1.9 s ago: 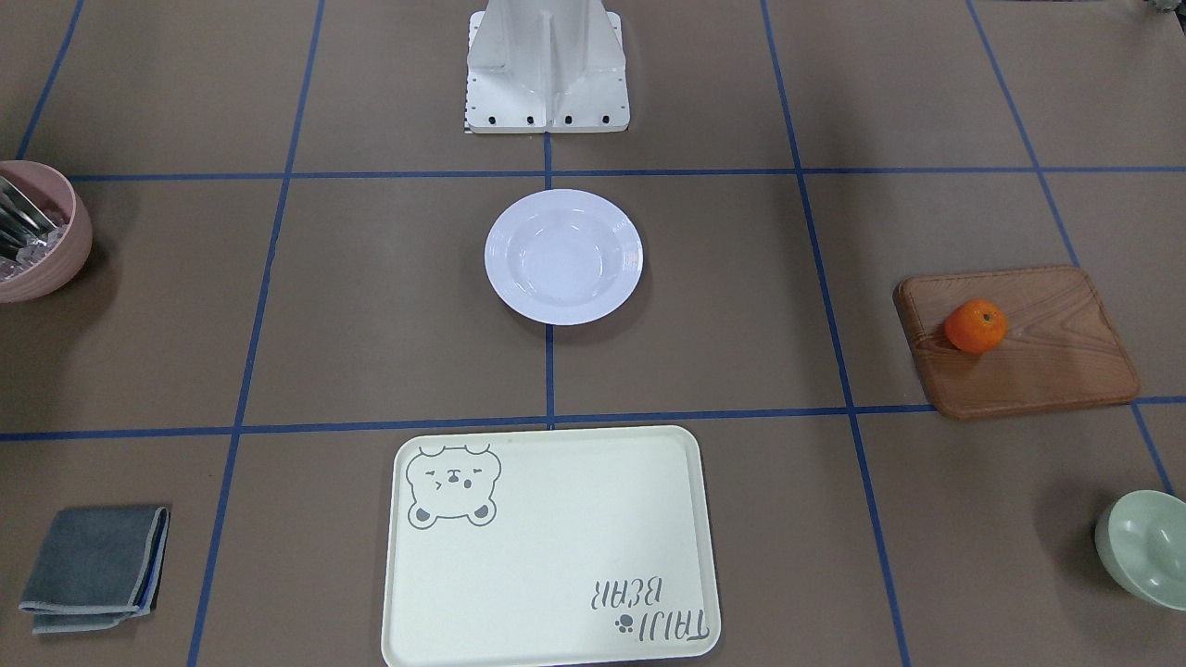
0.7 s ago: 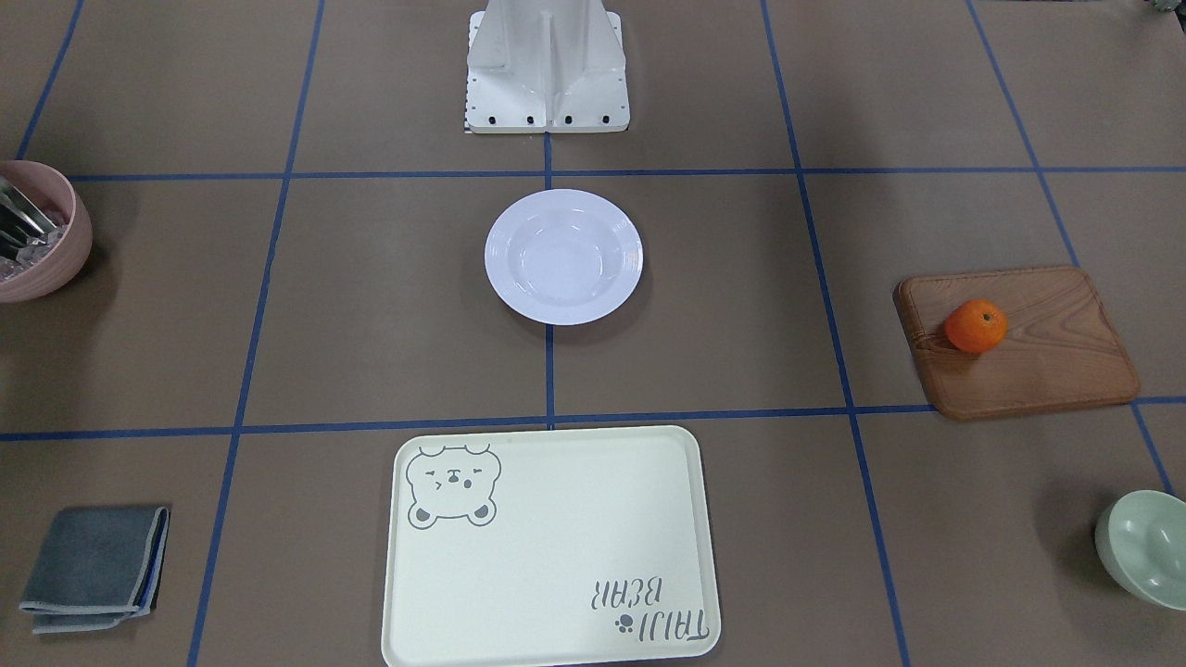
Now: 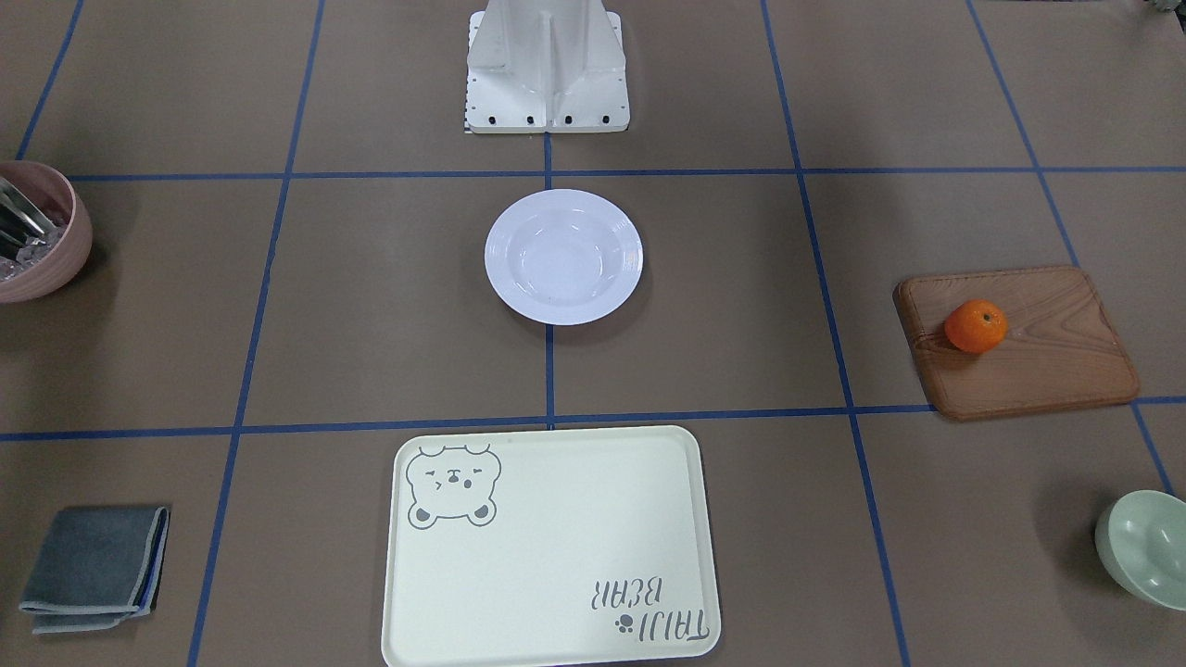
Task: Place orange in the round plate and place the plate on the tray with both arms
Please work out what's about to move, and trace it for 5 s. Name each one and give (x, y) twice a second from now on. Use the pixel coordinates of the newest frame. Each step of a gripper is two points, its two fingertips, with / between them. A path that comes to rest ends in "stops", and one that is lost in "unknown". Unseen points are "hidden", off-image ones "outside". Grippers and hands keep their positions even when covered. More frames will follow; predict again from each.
orange: (977, 326) (977, 326) (977, 327) (977, 328) (977, 329) (963, 328) (943, 326) (924, 325) (752, 282) (580, 239) (571, 239)
robot's left gripper: outside outside (1127, 269)/(1060, 259) (1036, 307)/(973, 300) (1016, 334)/(954, 330) (995, 336)/(937, 329) (978, 335)/(933, 329) (902, 332)/(854, 330) (710, 285)/(661, 292) (597, 242)/(552, 250) (582, 246)/(536, 252)
robot's right gripper: outside outside (65, 317)/outside (138, 309)/(61, 317) (144, 310)/(67, 317) (145, 310)/(69, 317) (145, 310)/(69, 317) (157, 309)/(81, 318) (185, 307)/(114, 316) (273, 294)/(216, 294) (337, 270)/(285, 270)

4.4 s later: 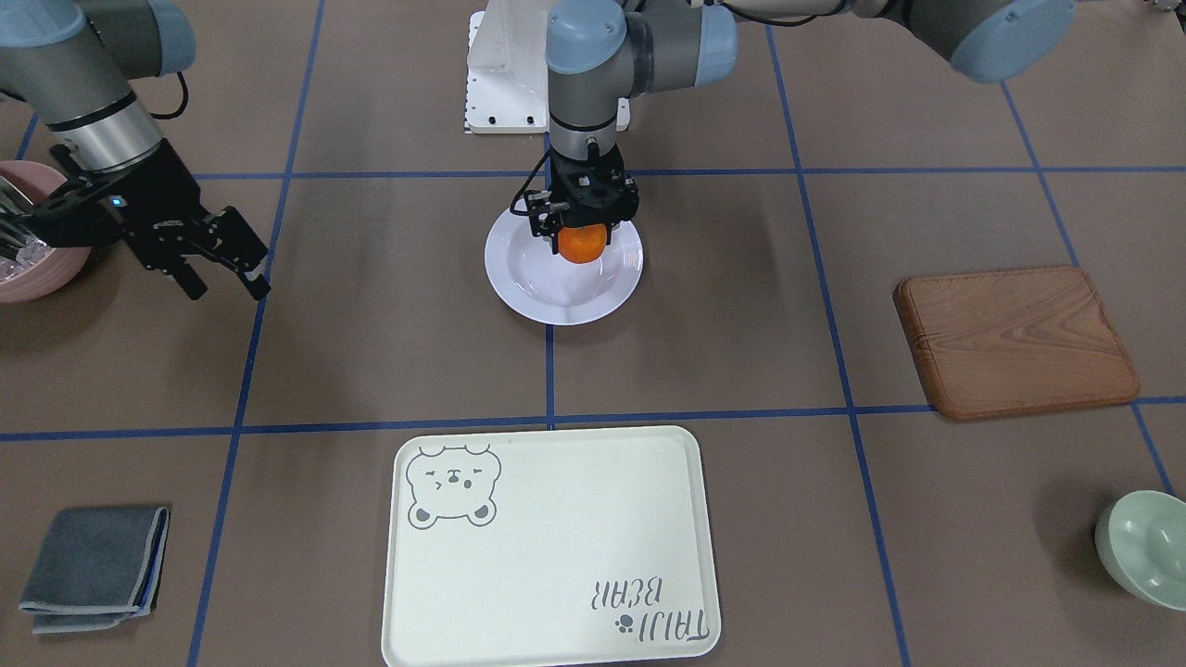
orange: (582, 239) (572, 239) (562, 239) (554, 239) (554, 239) (554, 239) (554, 239) (554, 239) (559, 252) (566, 275) (574, 297)
robot's left gripper: (604, 243)/(558, 251) (582, 246)/(537, 252) (591, 246)/(532, 254) (717, 285)/(649, 287) (996, 328)/(921, 331) outside outside outside stops
robot's right gripper: (258, 297)/(198, 299) (332, 273)/(280, 273) (374, 256)/(327, 256) (441, 223)/(403, 221) (483, 198)/(451, 198) (505, 186)/(475, 189) (507, 199)/(481, 199) (512, 223)/(490, 220) (515, 244)/(493, 239) (516, 253)/(507, 251) (516, 258)/(512, 257)

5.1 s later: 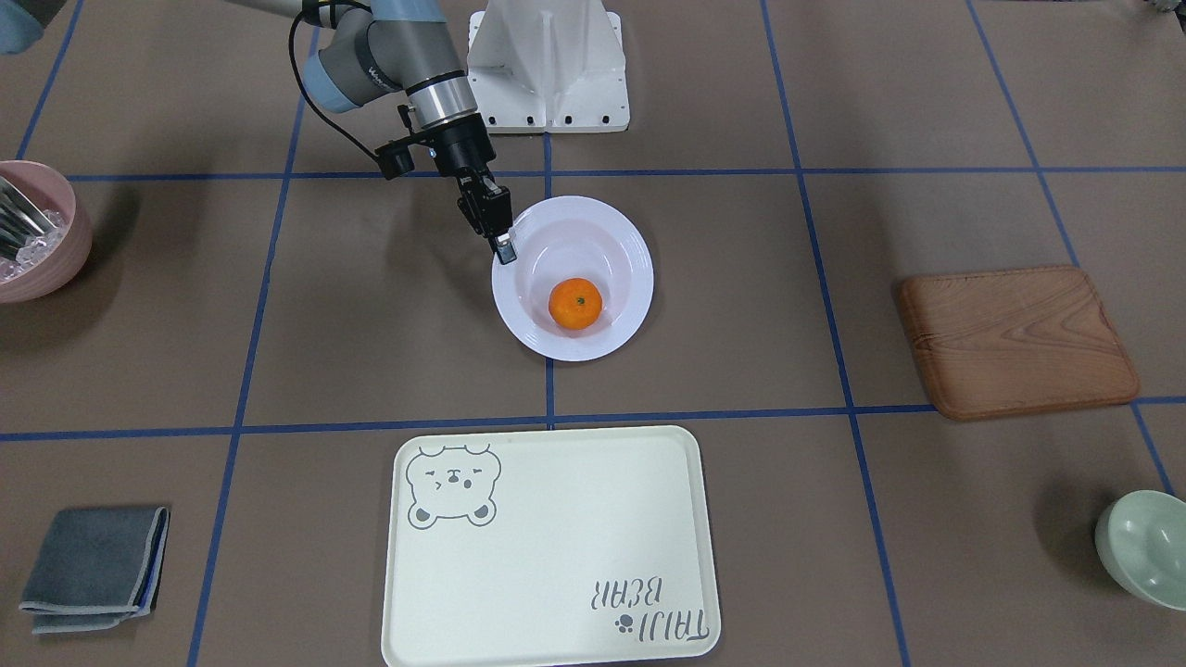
orange: (576, 304) (581, 354) (585, 405) (583, 472) (574, 562) (568, 578) stops
white round plate: (573, 278) (570, 329) (568, 380) (565, 447) (561, 535) (562, 554) stops
robot's right gripper: (511, 261)/(509, 261) (490, 281)/(489, 281) (492, 345)/(492, 345) (501, 462)/(500, 461) (494, 510)/(493, 509) (518, 483)/(503, 471) (488, 484)/(432, 461) (339, 493)/(258, 484) (16, 487)/outside outside outside

